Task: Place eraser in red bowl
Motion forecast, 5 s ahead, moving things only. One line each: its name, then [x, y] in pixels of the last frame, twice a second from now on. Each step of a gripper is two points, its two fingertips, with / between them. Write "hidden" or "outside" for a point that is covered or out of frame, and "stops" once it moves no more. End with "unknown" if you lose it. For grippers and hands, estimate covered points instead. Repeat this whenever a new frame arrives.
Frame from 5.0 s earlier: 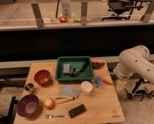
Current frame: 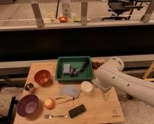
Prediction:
robot's right gripper: [106, 97]/[94, 81] [105, 99]/[92, 83] [104, 100]/[90, 85] [102, 101]/[87, 88] [100, 102]/[84, 90] [98, 104]/[82, 92] [96, 106]/[80, 95] [95, 107]/[78, 96] [93, 107]/[77, 97] [92, 108]/[76, 99] [91, 108]/[75, 100]

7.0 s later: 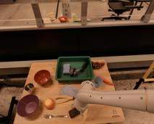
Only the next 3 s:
black eraser: [77, 111] [80, 113] [79, 112] [78, 108] [77, 105] [76, 101] [75, 98]
robot's right gripper: [84, 117]/[70, 105] [81, 115]/[73, 108] [78, 111]/[77, 110] [78, 110]/[77, 109] [77, 106]/[76, 106] [76, 103]/[75, 102] [74, 98]/[73, 97]

